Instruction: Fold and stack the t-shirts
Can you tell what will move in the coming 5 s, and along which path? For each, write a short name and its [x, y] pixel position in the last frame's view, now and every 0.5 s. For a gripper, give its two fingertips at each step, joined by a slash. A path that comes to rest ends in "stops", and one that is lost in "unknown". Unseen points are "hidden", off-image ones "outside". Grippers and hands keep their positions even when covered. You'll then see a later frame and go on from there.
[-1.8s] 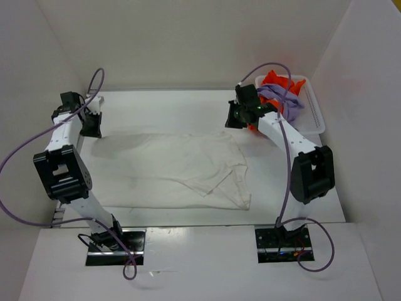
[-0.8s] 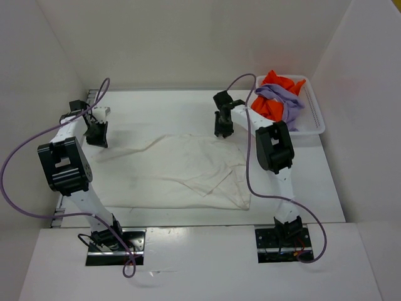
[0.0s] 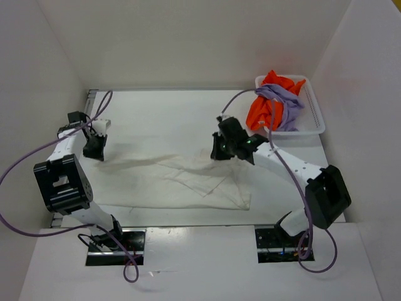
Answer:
white t-shirt: [167, 181] [167, 182] [167, 182] [167, 182] [167, 182] [167, 182] [167, 182] [171, 168] [170, 168] [169, 173] [169, 177]
robot's left gripper: [103, 159]/[103, 159] [105, 169]/[105, 169] [105, 168]/[105, 168] [106, 167]/[106, 167] [105, 166]/[105, 166] [105, 166]/[105, 166] [105, 162]/[105, 162] [104, 130]/[104, 130] [106, 141]/[106, 141] [99, 150]/[99, 150] [99, 157]/[99, 157]
robot's right gripper: [213, 156]/[213, 156] [213, 171]/[225, 171] [207, 156]/[221, 156] [220, 160]/[223, 160] [216, 160]/[229, 160] [216, 167]/[225, 167] [222, 158]/[222, 158] [225, 108]/[225, 108] [225, 122]/[225, 122] [232, 143]/[232, 143] [230, 155]/[230, 155]

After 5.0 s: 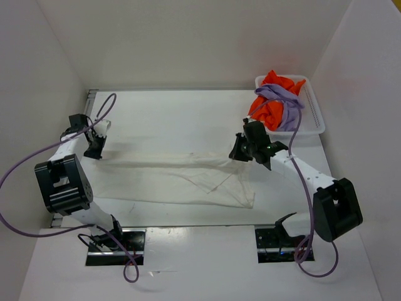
white t-shirt: [169, 177] [168, 175] [167, 173] [167, 166] [167, 170] [168, 174] stops
robot's left gripper: [99, 158]/[99, 158] [96, 161]/[96, 161] [95, 131]/[95, 131] [101, 121]/[101, 121] [103, 142]/[103, 142] [95, 141]/[95, 141] [95, 149]/[95, 149] [95, 152]/[95, 152] [96, 156]/[97, 157] [86, 142]/[102, 146] [94, 144]/[110, 147]
robot's right gripper: [230, 156]/[230, 156] [231, 173]/[232, 173] [223, 139]/[223, 139] [227, 125]/[227, 125] [233, 143]/[233, 143] [238, 152]/[238, 152] [235, 169]/[235, 169] [234, 175]/[234, 175] [232, 177]/[241, 179] [208, 152]/[219, 153] [229, 174]/[240, 178]

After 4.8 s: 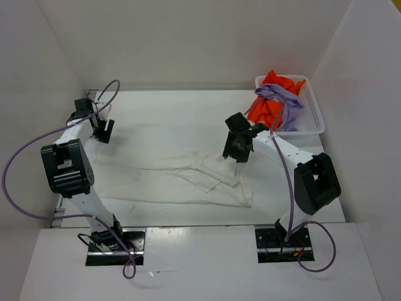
robot's left gripper: [90, 137]/[106, 141] [96, 143]/[111, 147] [105, 145]/[106, 145] [105, 145]/[106, 145] [104, 146]/[105, 146] stops
robot's right gripper: [226, 158]/[236, 161] [227, 175]/[239, 180] [224, 179]/[235, 184] [221, 180]/[231, 184] [226, 177]/[226, 177] [223, 181]/[223, 181] [220, 181]/[230, 184] [203, 160]/[213, 161] [199, 156]/[209, 158] [199, 161]/[203, 161] [201, 165]/[201, 165]

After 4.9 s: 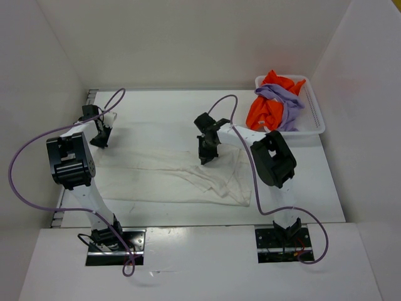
robot's left gripper: [102, 147]/[103, 147] [101, 148]/[102, 148] [101, 148]/[102, 148] [92, 139]/[105, 143] [117, 115]/[133, 126] [178, 172]/[182, 188] [181, 173]/[186, 186] [174, 151]/[172, 171] [185, 188]/[175, 197] [195, 185]/[186, 192] [193, 187]/[189, 190]
robot's right gripper: [202, 164]/[202, 164] [190, 175]/[190, 175] [179, 184]/[179, 184] [185, 170]/[193, 169] [226, 167]/[236, 171] [228, 180]/[237, 185] [224, 180]/[234, 185] [223, 177]/[233, 182] [222, 175]/[232, 180] [224, 172]/[233, 177] [226, 174]/[235, 179]

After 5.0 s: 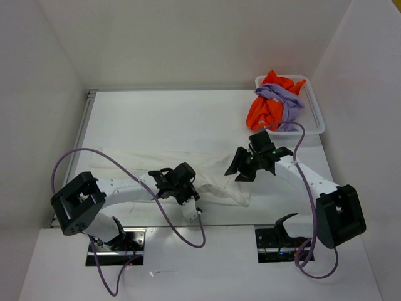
robot's left gripper: [193, 187]/[189, 190] [187, 188]/[187, 188] [193, 183]/[183, 193] [191, 184]/[190, 186] [190, 186]/[190, 186] [191, 174]/[183, 185] [144, 146]/[148, 161] [100, 138]/[117, 146] [100, 134]/[116, 138] [93, 144]/[110, 145] [95, 149]/[102, 150]
robot's right gripper: [226, 174]/[235, 179] [228, 164]/[238, 169] [227, 154]/[240, 159] [233, 159]/[233, 159] [236, 156]/[236, 156] [231, 148]/[241, 151] [232, 159]/[242, 163] [229, 183]/[244, 189] [233, 192]/[247, 199] [232, 193]/[247, 200] [233, 195]/[245, 201]

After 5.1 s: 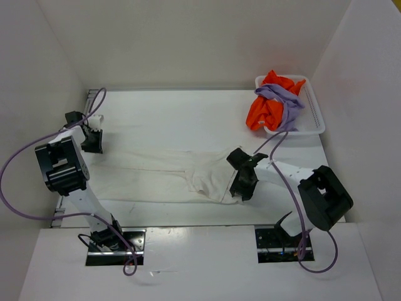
white t-shirt: [165, 176] [155, 168] [157, 154] [173, 146] [180, 146] [182, 147] [182, 147] [183, 147] [188, 150] [194, 153] [194, 155]
robot's left gripper: [98, 152]/[101, 152] [91, 160]/[91, 160] [93, 168]/[95, 168] [117, 173]/[119, 175] [135, 185]/[137, 188] [120, 175]/[127, 182] [120, 163]/[130, 167] [119, 159]/[130, 161] [116, 154]/[127, 158] [122, 151]/[133, 156] [135, 149]/[145, 156]
robot's right gripper: [234, 196]/[241, 199] [229, 179]/[229, 179] [222, 129]/[222, 129] [230, 108]/[230, 108] [223, 98]/[235, 101] [222, 107]/[237, 108] [184, 187]/[199, 181] [161, 208]/[176, 200] [168, 204]/[168, 204] [205, 213]/[205, 213] [190, 176]/[207, 175]

